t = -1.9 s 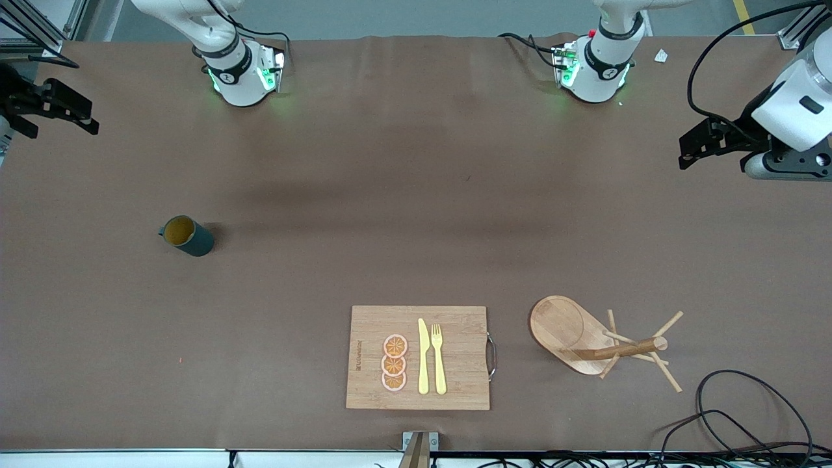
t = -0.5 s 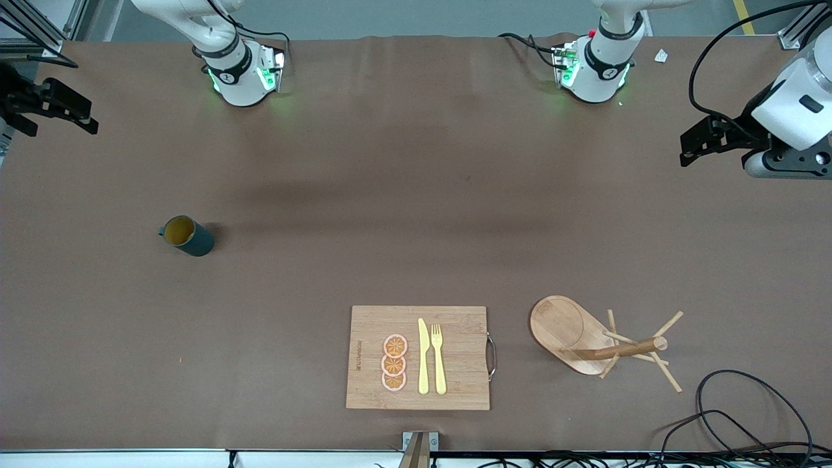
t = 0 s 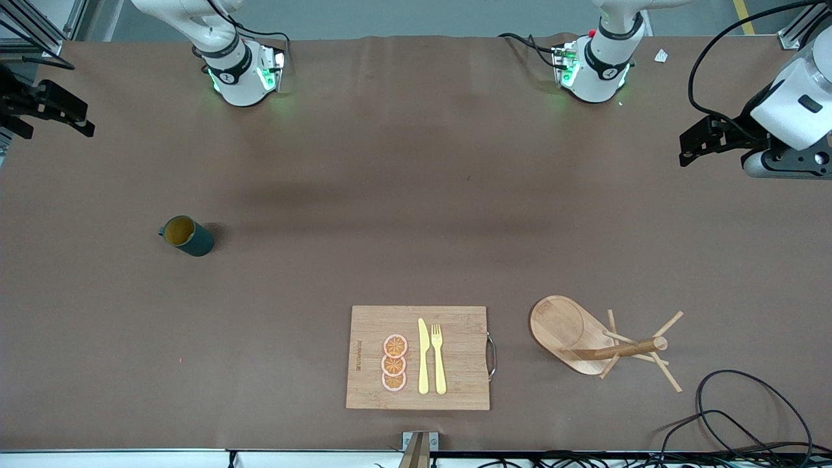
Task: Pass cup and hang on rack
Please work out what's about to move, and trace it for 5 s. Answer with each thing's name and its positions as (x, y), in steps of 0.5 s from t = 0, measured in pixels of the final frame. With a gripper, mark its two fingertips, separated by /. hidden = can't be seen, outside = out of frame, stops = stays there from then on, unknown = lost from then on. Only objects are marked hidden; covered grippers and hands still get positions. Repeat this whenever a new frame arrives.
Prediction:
dark teal mug: (189, 235) (189, 235) (189, 235) (189, 235) (189, 235) (191, 233) (192, 231) (193, 228) (228, 222) (300, 214) (379, 209)
robot's left gripper: (683, 162)/(740, 165) (684, 162)/(740, 165) (684, 162)/(740, 165) (683, 162)/(740, 164) (683, 162)/(740, 164) (684, 162)/(741, 164) (684, 163)/(741, 165) (682, 164)/(739, 167) (678, 169)/(734, 172) (645, 190)/(699, 191) (609, 210)/(660, 207)
robot's right gripper: (35, 135)/(92, 133) (83, 195)/(132, 191) (128, 237)/(165, 214) (148, 255)/(174, 225) (159, 259)/(180, 230) (172, 250)/(180, 238) (177, 244)/(177, 243) (174, 241)/(175, 240) (202, 237)/(203, 236) (280, 223)/(281, 222) (367, 210)/(368, 209)

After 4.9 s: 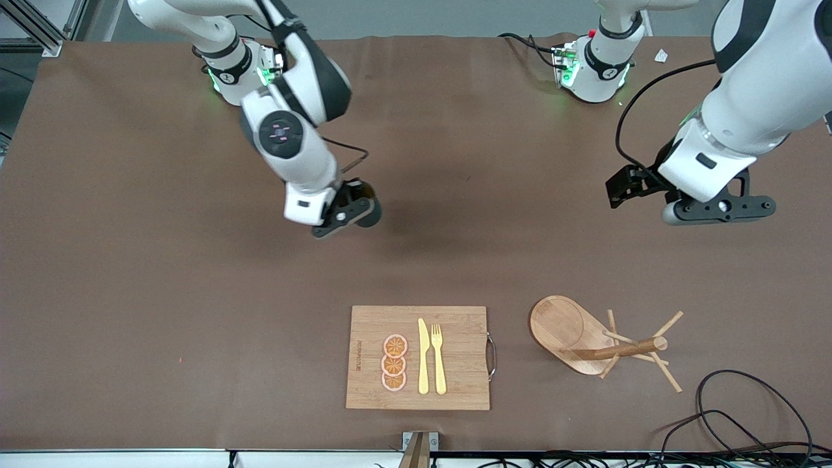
dark teal mug: (361, 208) (425, 212) (442, 219) (447, 227) stops
robot's left gripper: (614, 204)/(665, 201) (598, 220)/(647, 215) (580, 246)/(627, 237) (571, 265)/(616, 257) (566, 269)/(610, 258) (534, 260)/(576, 246) (492, 248)/(531, 229) (432, 235)/(465, 213) (411, 219)/(436, 195) (415, 223)/(435, 201) (429, 227)/(444, 209)
robot's right gripper: (346, 211)/(347, 210) (410, 215)/(411, 214) (431, 229)/(432, 228) (435, 235)/(437, 234) (431, 239)/(446, 231) (408, 247)/(443, 231) (291, 264)/(334, 257) (212, 237)/(258, 233) (118, 200)/(165, 198) (86, 178)/(134, 177) (86, 179)/(134, 177)

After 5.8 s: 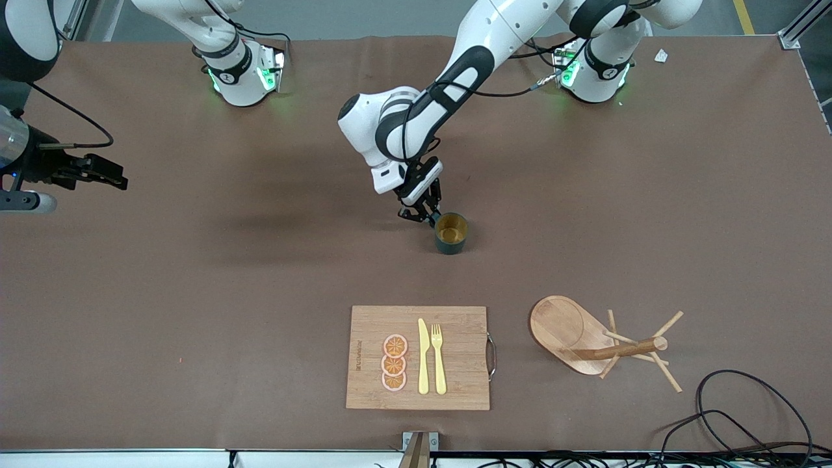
dark teal mug: (450, 231) (483, 252) (516, 272) (548, 292) (565, 308) (571, 321) (586, 333) (596, 340) (605, 343) (615, 345) (606, 334)
robot's left gripper: (434, 223)/(439, 217) (437, 238)/(442, 232) (493, 259)/(498, 250) (546, 281)/(550, 272) (578, 298)/(579, 289) (580, 311)/(580, 301) (603, 325)/(602, 316) (607, 330)/(605, 320) (620, 334)/(617, 324) (633, 337)/(629, 328) (626, 338)/(623, 328)
robot's right gripper: (76, 185)/(124, 185) (79, 184)/(126, 186) (79, 184)/(126, 186) (78, 186)/(125, 188) (77, 185)/(124, 187) (68, 185)/(116, 187) (56, 185)/(106, 187) (61, 175)/(110, 177) (58, 173)/(108, 174) (52, 164)/(103, 166) (46, 158)/(98, 159)

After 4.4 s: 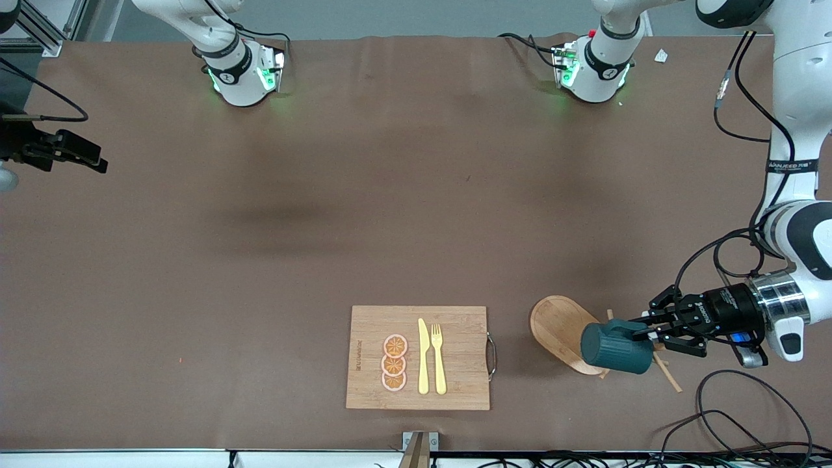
dark teal mug: (616, 347) (608, 337) stops
robot's left gripper: (633, 337)/(630, 328) (628, 337)/(625, 328) (630, 349)/(620, 319) (642, 341)/(633, 300) (613, 300)/(631, 269) (646, 255)/(686, 232) (731, 187)/(790, 176) (734, 149)/(793, 145) (720, 142)/(776, 140) (700, 135)/(755, 134) (702, 141)/(758, 141)
robot's right gripper: (53, 166)/(104, 168) (47, 159)/(98, 160) (46, 152)/(99, 153) (48, 149)/(101, 150) (48, 148)/(101, 148) (46, 141)/(99, 142) (44, 133)/(98, 133) (42, 127)/(96, 127) (45, 123)/(100, 123) stops

